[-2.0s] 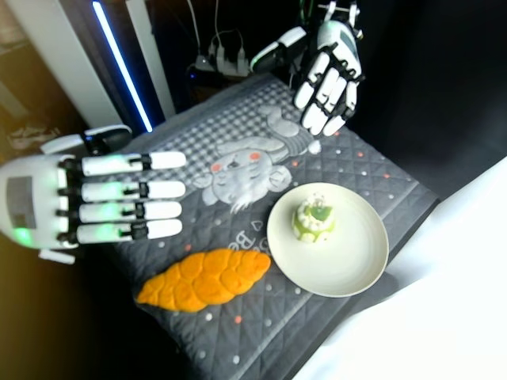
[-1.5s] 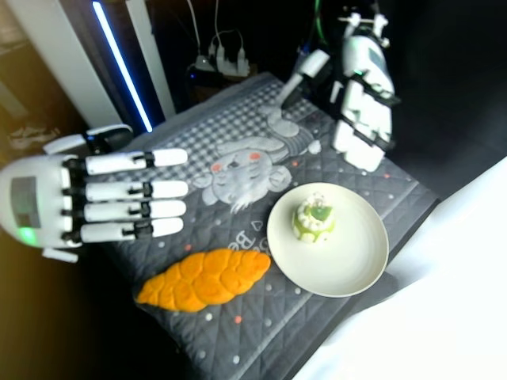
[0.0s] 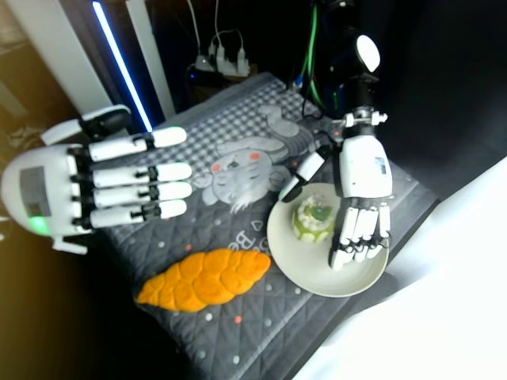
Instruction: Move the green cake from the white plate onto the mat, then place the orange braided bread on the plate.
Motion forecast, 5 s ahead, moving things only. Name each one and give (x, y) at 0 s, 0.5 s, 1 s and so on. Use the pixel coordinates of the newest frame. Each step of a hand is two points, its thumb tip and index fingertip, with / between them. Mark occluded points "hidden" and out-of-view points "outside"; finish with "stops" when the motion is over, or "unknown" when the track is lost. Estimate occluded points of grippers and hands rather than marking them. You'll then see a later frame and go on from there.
green cake: (314, 218) (312, 213) (312, 167) (295, 133) (284, 123) (288, 137) (289, 144) stops
white plate: (327, 240) (321, 230) (319, 228) (319, 228) (319, 228) (319, 228) (320, 229) stops
left robot hand: (128, 113)/(185, 135) (132, 116)/(189, 142) (133, 117)/(190, 141) (131, 114)/(190, 143) (129, 110)/(190, 144) (129, 108)/(189, 143) (131, 118)/(189, 148) (144, 145)/(207, 171) (181, 152)/(265, 177) (184, 195)/(265, 247) (196, 222)/(269, 287)
right robot hand: (282, 199)/(335, 267) (288, 204)/(318, 238) (287, 159)/(322, 186) (273, 125)/(295, 152) (265, 115)/(279, 143) (269, 128)/(288, 159) (268, 124)/(287, 166) (259, 90)/(294, 138) (264, 73)/(305, 101) (265, 69)/(312, 82) (268, 67)/(320, 77)

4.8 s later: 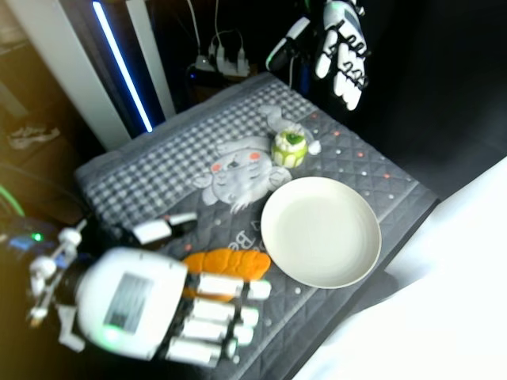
orange braided bread: (204, 279) (204, 279) (204, 279) (197, 276) (189, 264) (184, 222) (199, 196) (237, 201) (280, 220) (315, 226) (330, 237)
left robot hand: (196, 221)/(269, 290) (197, 224)/(269, 283) (199, 227)/(269, 276) (194, 239)/(256, 275) (187, 243)/(244, 266) (178, 201)/(244, 216) (192, 171)/(264, 186) (231, 174)/(301, 190) (276, 194)/(341, 208) (312, 194)/(374, 206) (324, 170)/(393, 177)
right robot hand: (269, 67)/(320, 77) (267, 67)/(319, 78) (266, 66)/(318, 80) (266, 66)/(319, 79) (266, 66)/(320, 78) (264, 66)/(318, 79) (261, 69)/(312, 83) (255, 74)/(300, 92) (247, 79)/(286, 101) (237, 81)/(275, 107) (235, 79)/(271, 105)

